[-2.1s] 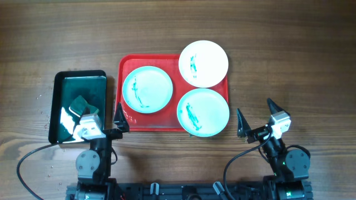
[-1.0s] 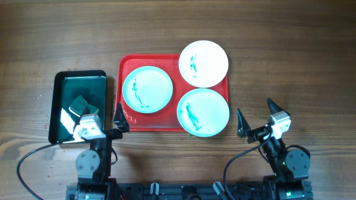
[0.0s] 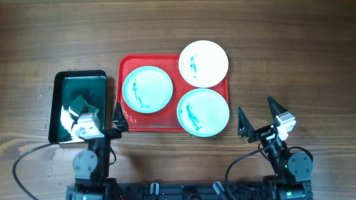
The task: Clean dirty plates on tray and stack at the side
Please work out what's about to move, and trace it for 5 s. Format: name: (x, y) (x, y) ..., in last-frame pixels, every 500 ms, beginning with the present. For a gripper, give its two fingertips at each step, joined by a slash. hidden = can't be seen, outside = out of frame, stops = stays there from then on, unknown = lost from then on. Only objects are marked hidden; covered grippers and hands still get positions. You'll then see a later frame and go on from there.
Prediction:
green sponge: (84, 109) (84, 109) (84, 109) (84, 109) (85, 111) (88, 113) (87, 112) (82, 111) (104, 104) (136, 98) (140, 100)
robot's left gripper: (87, 107)/(116, 102) (85, 62)/(118, 55) (81, 71)/(110, 57) (59, 95)/(82, 76) (74, 111)/(84, 102) (81, 114)/(86, 109) (88, 113)/(88, 113) (75, 104)/(75, 104) (91, 98)/(91, 98) (134, 91)/(134, 91) (148, 103)/(148, 103)
robot's right gripper: (239, 107)/(268, 97) (224, 55)/(250, 47) (174, 74)/(191, 69) (167, 85)/(175, 83) (168, 86)/(168, 86) (167, 86)/(167, 86) (167, 86)/(167, 86) (164, 88)/(164, 88) (164, 88)/(164, 88) (167, 88)/(167, 88) (170, 87)/(170, 87)

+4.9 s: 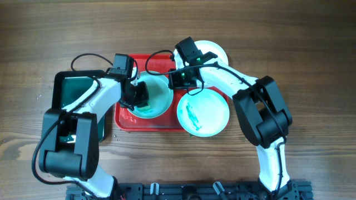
pale teal plate: (149, 94) (147, 89) (147, 93) (147, 92) (147, 91) (148, 84) (149, 83) (149, 97) (150, 94) (150, 88) (150, 86)
green sponge: (141, 101) (137, 96) (137, 93) (140, 97) (130, 90) (113, 81) (105, 76) (107, 75) (118, 81) (132, 88) (141, 98)
robot's left gripper: (146, 101)/(146, 101) (136, 92)/(136, 92) (134, 88)/(134, 88) (135, 87)/(135, 87) (150, 92)/(150, 92) (102, 74)/(102, 74) (104, 70)/(105, 70) (107, 68)/(107, 68) (109, 68)/(109, 68) (121, 74)/(121, 74) (136, 99)/(137, 99)
robot's right gripper: (170, 87)/(170, 87) (170, 86)/(170, 86) (169, 86)/(170, 86) (170, 85)/(170, 85) (170, 86)/(170, 86) (173, 86)/(173, 86) (179, 64)/(179, 64) (172, 74)/(173, 74) (157, 88)/(167, 80) (172, 87)/(172, 87) (174, 84)/(174, 84)

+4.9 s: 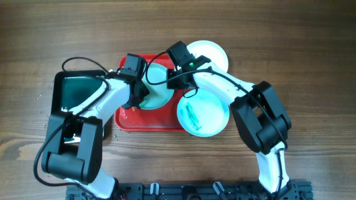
pale teal plate: (150, 86) (149, 86) (144, 109) (144, 97) (144, 96) (176, 64) (165, 69) (204, 58) (254, 64) (255, 78) (255, 78)
green sponge: (140, 99) (144, 94) (146, 93) (141, 84) (115, 74) stops
robot's left gripper: (137, 99)/(137, 99) (140, 92)/(141, 92) (145, 95)/(145, 95) (142, 84)/(142, 84) (115, 68)/(115, 68) (113, 70)/(113, 70) stops
robot's right gripper: (174, 84)/(174, 84) (172, 86)/(172, 86) (166, 101)/(166, 101) (165, 87)/(167, 86) (165, 91)/(169, 91) (200, 57)/(200, 57) (195, 53)/(195, 53) (222, 48)/(222, 48) (282, 82)/(282, 82) (273, 82)/(282, 87) (227, 113)/(235, 113)

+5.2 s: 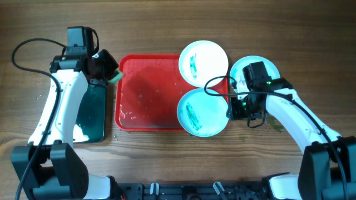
light blue plate: (203, 112) (200, 112) (183, 110) (161, 107) (157, 106) (155, 105) (148, 101) (143, 101) (145, 96) (148, 90) (147, 91)
green sponge: (113, 76) (113, 76) (113, 76) (113, 76) (113, 76) (113, 76) (114, 76) (119, 80) (126, 85) (136, 89) (139, 94)
robot's left gripper: (112, 70)/(112, 70) (112, 70)/(112, 70) (112, 70)/(112, 70) (112, 70)/(112, 70) (112, 70)/(112, 70) (111, 71)/(111, 70) (112, 72)/(112, 72) (117, 74)/(117, 74) (124, 79)/(124, 78) (143, 87)/(143, 87) (141, 90)/(141, 90)
robot's right gripper: (228, 115)/(236, 116) (225, 116)/(231, 116) (220, 118)/(220, 118) (180, 95)/(180, 95) (161, 86)/(170, 83) (173, 93)/(178, 88) (170, 92)/(170, 92) (162, 90)/(165, 89) (168, 88)/(168, 88) (171, 85)/(171, 85) (170, 86)/(171, 86)

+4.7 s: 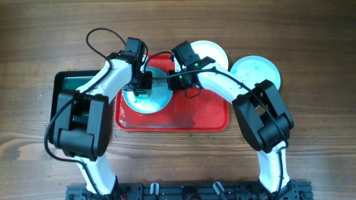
green sponge: (141, 91) (138, 96) (136, 95) (134, 92) (139, 98) (142, 99) (138, 98) (134, 96) (138, 91) (147, 93) (144, 100)
robot's left gripper: (144, 89)/(144, 89) (139, 95)/(139, 95) (146, 99)/(146, 99) (133, 88)/(133, 88) (145, 99)/(145, 99) (143, 98)/(143, 98) (142, 99)/(142, 99) (135, 100)/(135, 100) (151, 95)/(151, 95) (133, 93)/(133, 93) (149, 93)/(149, 93)

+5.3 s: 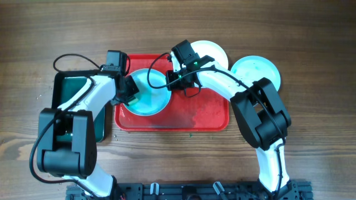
light blue plate: (146, 92) (153, 94) (169, 80) (172, 71) (218, 68) (258, 71) (255, 78) stops
white plate: (203, 64) (203, 64) (203, 64) (203, 64) (203, 64) (203, 64) (199, 65) (190, 69) (187, 71) (151, 98) (153, 91)
green sponge: (131, 98) (101, 69) (98, 81) (101, 79) (109, 76) (111, 76) (111, 76) (111, 77) (111, 77) (111, 78) (138, 92)
robot's left gripper: (130, 97)/(130, 97) (97, 69)/(97, 69) (98, 76)/(98, 76) (98, 77)/(98, 77) (110, 70)/(110, 70) (110, 70)/(110, 70) (109, 71)/(110, 71) (110, 71)/(110, 71) (110, 71)/(110, 71) (110, 72)/(110, 72) (135, 87)/(135, 87)
robot's right gripper: (169, 87)/(169, 87) (178, 96)/(178, 96) (187, 73)/(187, 73) (179, 71)/(179, 71) (279, 55)/(280, 55) (277, 81)/(283, 85) (218, 82)/(224, 83) (187, 90)/(195, 88) (209, 69)/(212, 68) (163, 91)/(170, 88) (178, 87)/(178, 87)

